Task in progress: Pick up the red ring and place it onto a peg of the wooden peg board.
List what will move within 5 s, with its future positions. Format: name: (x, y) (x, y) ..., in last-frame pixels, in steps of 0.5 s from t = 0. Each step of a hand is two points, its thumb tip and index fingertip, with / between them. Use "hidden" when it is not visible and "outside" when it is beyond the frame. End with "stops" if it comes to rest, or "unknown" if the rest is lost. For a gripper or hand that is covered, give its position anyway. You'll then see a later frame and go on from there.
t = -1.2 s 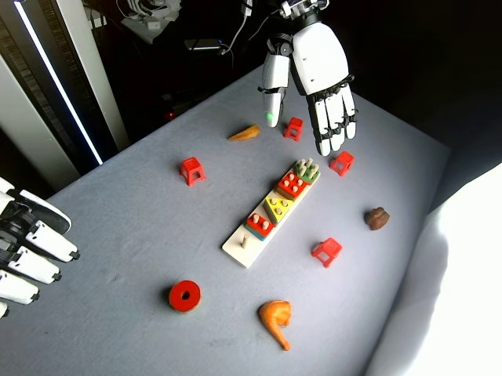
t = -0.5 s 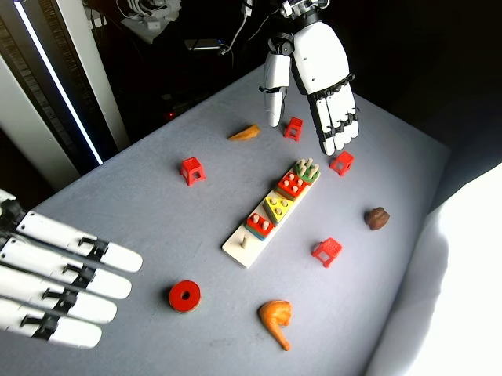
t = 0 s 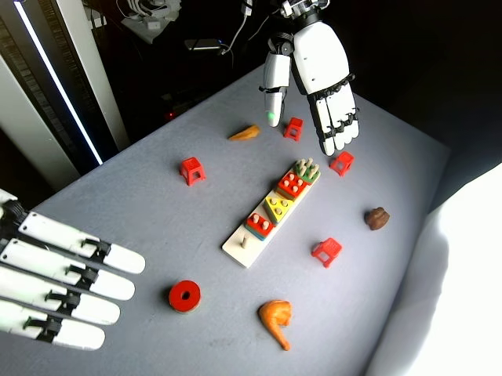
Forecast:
left robot hand: (67, 258)/(143, 265) (74, 270)/(150, 279) (110, 280)/(177, 286) (151, 292)/(210, 297) (165, 291)/(221, 294) (177, 295)/(230, 295) (184, 287)/(245, 286) (178, 293)/(231, 292) (173, 296)/(208, 293) (188, 279)/(214, 275) (213, 252)/(239, 247)

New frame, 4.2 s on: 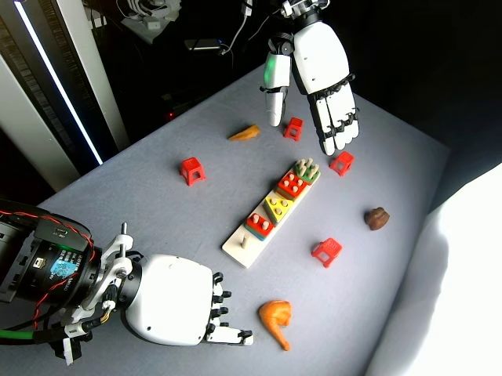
left robot hand: (173, 296)/(199, 291) (198, 268)/(224, 263) (223, 241)/(249, 235) (246, 215)/(271, 210) (243, 225)/(268, 220) (240, 231)/(266, 225) (233, 236)/(260, 229) (231, 242)/(262, 236) (206, 242)/(242, 238) (135, 241)/(172, 248) (73, 235)/(68, 274)

